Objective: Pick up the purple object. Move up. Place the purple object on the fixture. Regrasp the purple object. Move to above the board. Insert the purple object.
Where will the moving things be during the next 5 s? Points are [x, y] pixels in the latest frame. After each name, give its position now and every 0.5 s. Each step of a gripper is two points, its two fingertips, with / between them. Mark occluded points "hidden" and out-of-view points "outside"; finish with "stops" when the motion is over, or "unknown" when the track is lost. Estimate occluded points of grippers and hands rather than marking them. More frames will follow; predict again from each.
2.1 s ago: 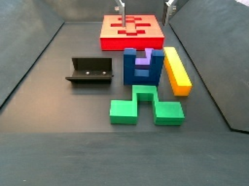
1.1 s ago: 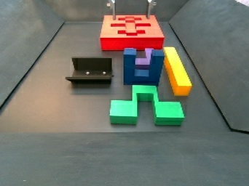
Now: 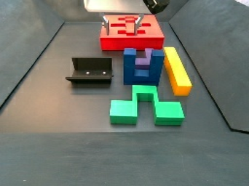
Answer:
purple U-shaped block: [140, 59] [140, 59] [140, 59] [140, 59] [140, 59] [140, 59] [140, 58] [141, 57] [143, 52] [143, 40] [140, 26]
gripper: [108, 33]/[133, 34] [110, 40]/[135, 40] [113, 47]/[136, 46] [113, 52]/[136, 51] [115, 54]/[138, 53] [122, 53]/[132, 53] [123, 52]/[133, 52] [123, 51]/[134, 51] [124, 44]/[135, 44] [123, 33]/[134, 34] [121, 12]/[133, 14]

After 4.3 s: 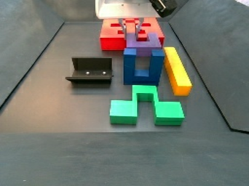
purple U-shaped block: [143, 45] [142, 32] [136, 18] [131, 5] [127, 0] [120, 0] [112, 0] [104, 0] [95, 0] [86, 3] [77, 5]
gripper: [124, 38]/[135, 38] [122, 21]/[134, 22] [116, 2]/[129, 4] outside outside outside outside outside outside outside outside

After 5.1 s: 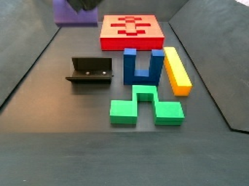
purple U-shaped block: [75, 6] [81, 23] [82, 34] [82, 43] [82, 52] [83, 60] [85, 60] stops
gripper: outside [55, 8]/[71, 7] [58, 22]/[72, 21] [60, 35]/[74, 35] [61, 45]/[74, 45] [63, 48]/[76, 48] [66, 49]/[78, 49] [59, 49]/[86, 49] [48, 29]/[79, 29] [45, 17]/[77, 15] [50, 15]/[79, 10]

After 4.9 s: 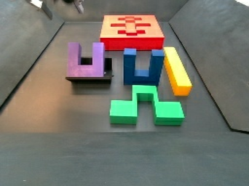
gripper: [49, 16]/[78, 11] [55, 13]/[82, 6] [64, 8]/[90, 2] [71, 1]/outside [76, 1]/[101, 5] [74, 0]/[100, 6] [73, 3]/[100, 7] [63, 7]/[92, 12] [49, 13]/[81, 17] [48, 21]/[79, 25] [46, 28]/[76, 32]

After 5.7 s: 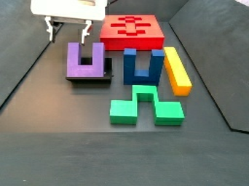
purple U-shaped block: [86, 60] [86, 60] [84, 60] [83, 60] [83, 59] [83, 58] [78, 46] [71, 18] hidden hidden hidden
gripper: [52, 41]/[81, 43] [56, 48]/[84, 50] [57, 54]/[85, 56] [64, 55]/[77, 56] [65, 55]/[77, 56] [64, 53]/[76, 54] [62, 50]/[75, 51] outside outside outside outside

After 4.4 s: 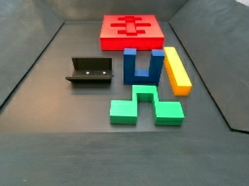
purple U-shaped block: hidden hidden hidden hidden hidden hidden hidden [125, 0] [126, 2] [127, 4] [129, 6]

